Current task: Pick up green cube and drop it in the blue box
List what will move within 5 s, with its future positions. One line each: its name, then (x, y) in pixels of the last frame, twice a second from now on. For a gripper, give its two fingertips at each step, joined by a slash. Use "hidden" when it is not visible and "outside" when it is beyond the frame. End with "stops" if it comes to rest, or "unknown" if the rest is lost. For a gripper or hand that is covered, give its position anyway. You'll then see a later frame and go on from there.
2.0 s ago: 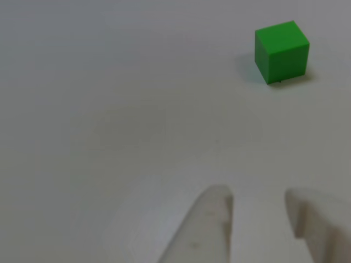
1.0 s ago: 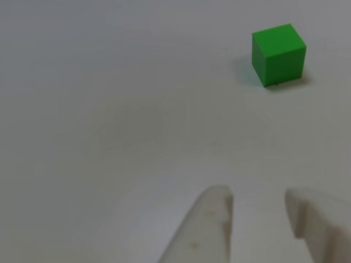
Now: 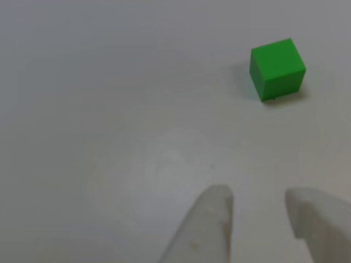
green cube: (277, 70) (274, 60) (251, 40) (205, 73) (185, 133) (183, 156) (187, 172) (213, 161) (238, 150) (245, 159) (252, 167)
white robot gripper: (224, 187)/(290, 191) (224, 187)/(290, 191) (224, 187)/(290, 191) (224, 187)/(290, 191) (224, 187)/(290, 191) (224, 187)/(290, 191) (224, 187)/(295, 190) (224, 187)/(323, 189) (224, 187)/(350, 188) stops

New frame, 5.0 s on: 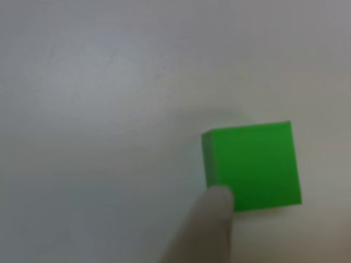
green cube: (252, 167) (280, 173) (314, 175) (331, 193) (333, 207) (333, 212) (325, 212) (312, 213) (299, 213) stops
white robot gripper: (224, 187)/(350, 188) (224, 187)/(350, 188) (224, 187)/(350, 188) (224, 187)/(350, 188) (224, 187)/(350, 188) (224, 187)/(350, 188) (224, 187)/(347, 188) (224, 187)/(340, 188) (224, 187)/(333, 187) stops

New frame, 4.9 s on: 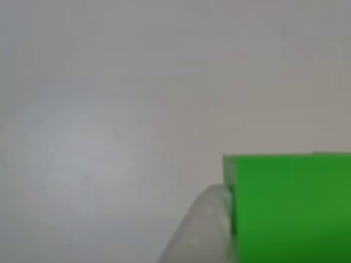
green cube: (296, 213) (296, 213) (296, 213) (296, 213) (296, 213) (290, 206) (260, 172) (247, 170) (238, 150) (228, 107) (224, 86)
white robot gripper: (224, 187)/(332, 187) (224, 187)/(332, 187) (224, 187)/(332, 187) (224, 187)/(332, 187) (224, 187)/(332, 187) (224, 187)/(333, 187) (224, 187)/(341, 187) (224, 187)/(344, 186) (224, 187)/(326, 188) (224, 187)/(302, 190) (224, 187)/(289, 191)

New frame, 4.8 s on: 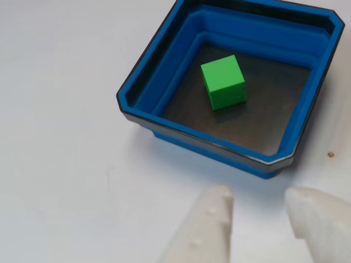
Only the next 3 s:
green cube: (224, 82) (225, 91) (227, 100) hidden hidden hidden hidden

